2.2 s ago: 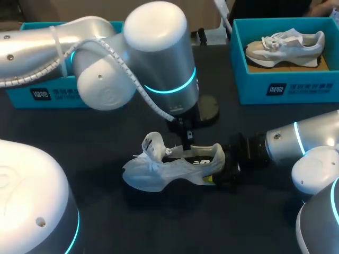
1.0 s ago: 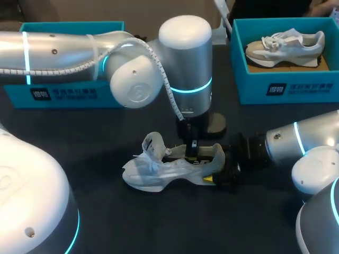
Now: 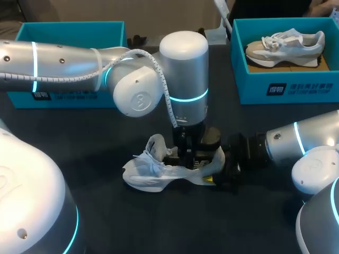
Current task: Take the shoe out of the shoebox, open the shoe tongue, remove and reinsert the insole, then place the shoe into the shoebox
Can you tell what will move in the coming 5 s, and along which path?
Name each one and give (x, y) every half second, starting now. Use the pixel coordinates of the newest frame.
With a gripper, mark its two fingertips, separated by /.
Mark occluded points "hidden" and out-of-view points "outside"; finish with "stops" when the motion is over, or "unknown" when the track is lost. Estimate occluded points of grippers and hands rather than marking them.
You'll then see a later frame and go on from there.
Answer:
black and blue insole: (176, 167) (176, 167) (176, 167) (176, 167) (176, 166) (177, 164) (177, 161) (179, 159) (180, 158) (182, 156) (183, 156)
robot's left gripper: (190, 166)/(188, 173) (193, 165)/(189, 175) (190, 169)/(189, 171) (188, 167)/(188, 169) (186, 162)/(186, 163) (185, 156)/(185, 156) (183, 150)/(183, 151) (184, 145)/(184, 146) (196, 145)/(196, 147) (198, 143)/(198, 155) (199, 144)/(199, 155)

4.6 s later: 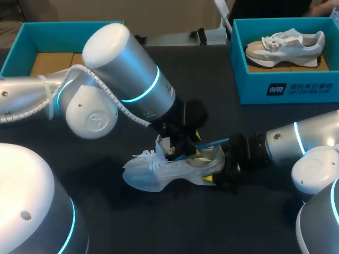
black and blue insole: (183, 156) (183, 156) (188, 148) (202, 124) (210, 92) (212, 73) (212, 74) (211, 79) (209, 75) (206, 60) (206, 55)
robot's left gripper: (197, 142)/(197, 154) (200, 145)/(201, 155) (205, 141)/(205, 142) (219, 112)/(219, 113) (223, 78)/(223, 79) (223, 58)/(223, 59) (222, 58)/(223, 59) (221, 48)/(221, 48) (226, 47)/(226, 47) (212, 34)/(212, 34) (212, 34)/(212, 34)

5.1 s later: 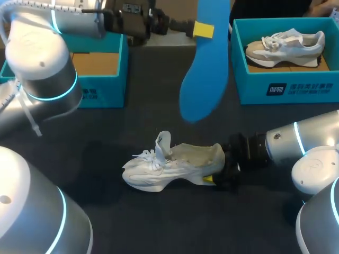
black and blue insole: (207, 55) (202, 57) (201, 67) (200, 77) (200, 85) stops
robot's left gripper: (213, 32)/(213, 32) (208, 24)/(208, 23) (210, 25)/(210, 24) (207, 41)/(206, 40) (205, 48)/(204, 47) stops
robot's right gripper: (204, 179)/(204, 159) (204, 179)/(204, 159) (204, 179)/(204, 159) (204, 179)/(204, 159) (204, 179)/(204, 159) (203, 182)/(203, 158) (203, 182)/(203, 158) (209, 179)/(210, 156) (213, 168)/(213, 143) (212, 155)/(213, 130) (208, 157)/(213, 132)

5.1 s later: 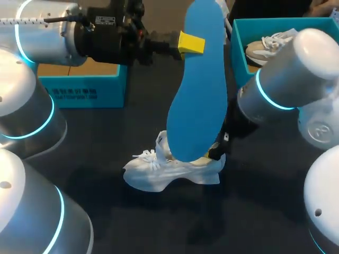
white sneaker: (174, 167) (174, 167) (174, 167) (174, 167) (174, 167) (174, 167) (174, 167) (174, 167) (176, 165) (185, 149) (189, 151)
robot's right gripper: (208, 157)/(213, 131) (208, 155)/(209, 129) (207, 158)/(207, 132) (206, 159)/(206, 133) (206, 158)/(206, 132) (193, 157)/(191, 133) (187, 164)/(186, 143) (188, 158)/(188, 153) (190, 156)/(190, 156) (202, 148)/(202, 148) (210, 147)/(211, 147)

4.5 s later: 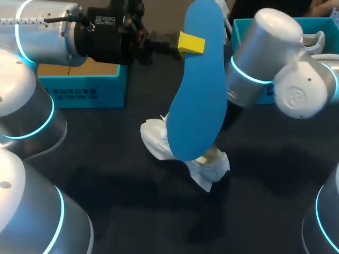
white sneaker: (185, 149) (189, 151) (192, 152) (196, 153) stops
black and blue insole: (199, 83) (199, 83) (199, 83) (199, 83) (199, 83) (199, 83) (199, 83) (199, 83) (199, 83) (199, 82) (198, 75)
robot's left gripper: (205, 48)/(204, 47) (205, 48)/(204, 47) (205, 48)/(204, 47) (205, 48)/(204, 47) (205, 48)/(204, 47) (205, 48)/(204, 47) (205, 48)/(204, 47) (205, 48)/(204, 47) (204, 48)/(204, 47) (204, 48)/(204, 47) (204, 57)/(204, 57)
robot's right gripper: (202, 148)/(202, 148) (210, 147)/(211, 147) (210, 148)/(211, 147) (207, 159)/(208, 159) (203, 163)/(206, 163) (189, 146)/(209, 152) (198, 140)/(217, 149) (202, 130)/(215, 142) (220, 107)/(227, 125) (238, 95)/(239, 116) (239, 95)/(240, 116)

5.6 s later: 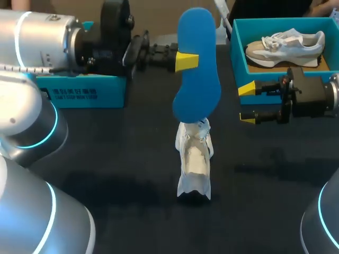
black and blue insole: (197, 67) (197, 76) (185, 86) (180, 94) (180, 91) (181, 100) (193, 103) (203, 104) (206, 103) (208, 106) (208, 110)
robot's left gripper: (199, 59)/(199, 60) (196, 72)/(196, 74) (183, 87)/(183, 88) (177, 95)/(177, 97) (178, 97)/(178, 98) (180, 109)/(180, 110) (194, 110)/(194, 110) (204, 112)/(204, 113) (206, 114)/(205, 115) (196, 102)/(189, 117) (187, 85)/(172, 106)
robot's right gripper: (239, 95)/(240, 116) (238, 95)/(240, 116) (238, 94)/(240, 116) (238, 94)/(240, 116) (238, 94)/(240, 116) (229, 90)/(231, 113) (213, 82)/(215, 106) (207, 87)/(208, 97) (208, 92)/(208, 93) (212, 97)/(212, 98) (211, 101)/(211, 103)

